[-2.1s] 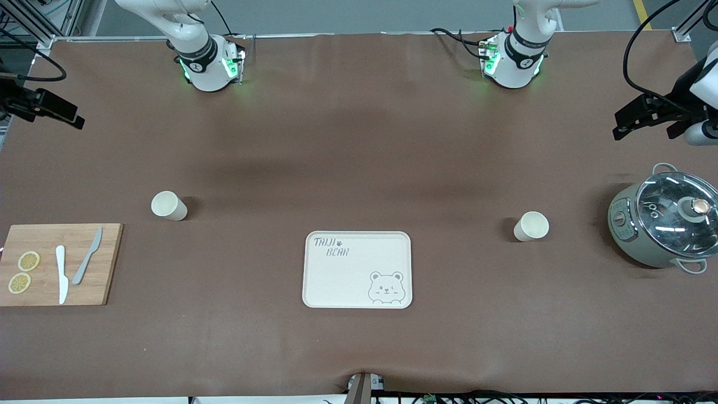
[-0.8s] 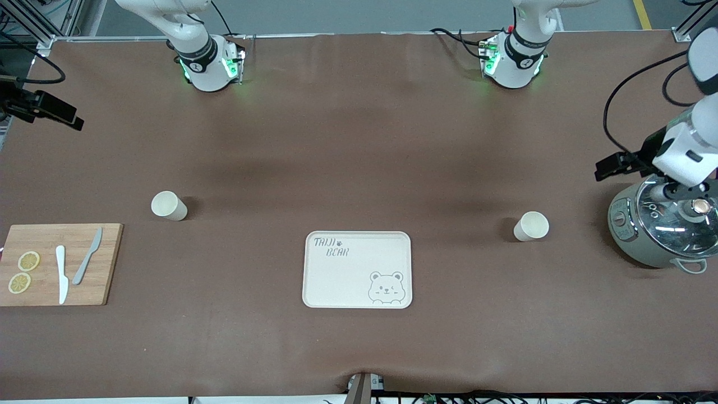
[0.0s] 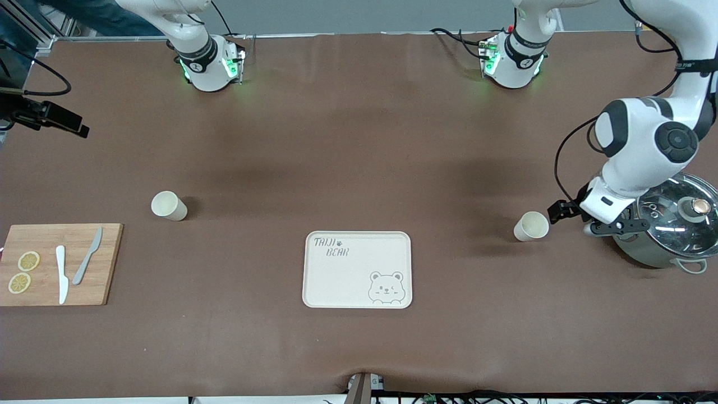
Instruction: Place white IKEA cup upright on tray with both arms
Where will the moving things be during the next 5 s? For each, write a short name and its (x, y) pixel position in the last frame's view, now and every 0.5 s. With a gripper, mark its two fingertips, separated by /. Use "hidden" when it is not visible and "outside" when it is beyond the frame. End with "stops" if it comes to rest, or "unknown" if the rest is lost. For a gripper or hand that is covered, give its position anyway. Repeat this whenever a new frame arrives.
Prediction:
white cup: (532, 227) (532, 227) (531, 228) (525, 232) (506, 242) (460, 259) (418, 270) (399, 266) (394, 262) stops
white cup: (169, 205) (169, 205) (169, 205) (169, 205) (169, 205) (169, 205) (169, 205) (169, 205) (169, 205) (169, 205) (196, 210)
robot's left gripper: (551, 222)/(581, 220) (539, 230)/(560, 228) (540, 229)/(542, 229) (537, 234)/(538, 234) (519, 241)/(520, 241) (467, 258)/(468, 258) (425, 269)/(426, 269) (406, 263)/(407, 263) (399, 262)/(407, 259) (395, 267)/(423, 257) (446, 274)/(479, 261)
robot's right gripper: (43, 127)/(86, 133) (54, 137)/(96, 144) (66, 147)/(107, 154) (70, 152)/(109, 158) (88, 159)/(125, 165) (93, 175)/(128, 184) (108, 183)/(140, 190) (134, 201)/(162, 206) (150, 195)/(165, 198) (157, 196)/(158, 197) (180, 201)/(181, 202)

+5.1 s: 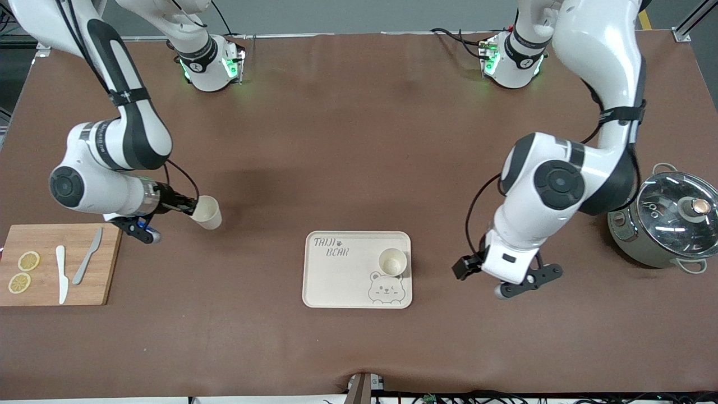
white cup: (206, 212) (269, 224) (316, 242) (322, 248) (319, 252) stops
robot's left gripper: (462, 276)/(496, 263) (512, 265)/(550, 255) (568, 251)/(611, 244) (592, 231)/(638, 226) (617, 198)/(665, 192) (617, 178)/(665, 172) (610, 173)/(657, 169) (601, 158)/(649, 160) (600, 155)/(649, 157) (597, 154)/(645, 156) (590, 153)/(638, 156)
robot's right gripper: (196, 203)/(197, 203) (261, 208)/(262, 209) (324, 229)/(325, 230) (320, 235)/(321, 236) (318, 238)/(319, 241) (311, 229)/(318, 254) (287, 218)/(298, 251) (214, 189)/(232, 222) (114, 163)/(150, 182) (61, 155)/(102, 162) (59, 139)/(97, 143)

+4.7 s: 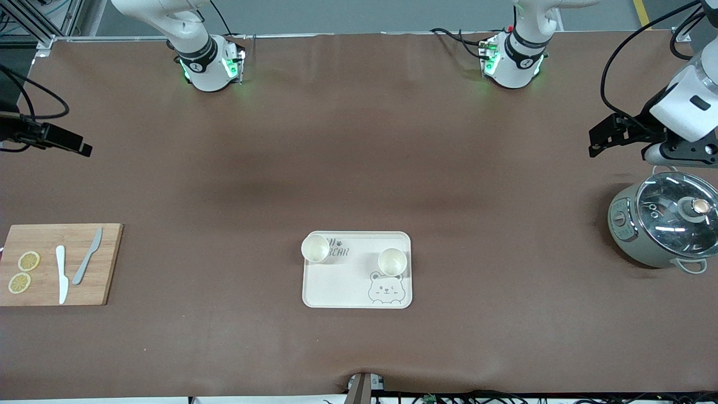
robot's left gripper: (592, 153)/(640, 156) (589, 153)/(637, 156) (590, 152)/(638, 156) (593, 151)/(642, 154) (596, 149)/(644, 151) (605, 150)/(654, 151) (609, 147)/(658, 149) (601, 148)/(650, 149) (601, 153)/(649, 152) (606, 153)/(655, 151) (609, 152)/(658, 150)
robot's right gripper: (49, 145)/(89, 151) (78, 136)/(120, 138) (58, 136)/(102, 141) (47, 133)/(91, 139) (50, 128)/(94, 134) stops

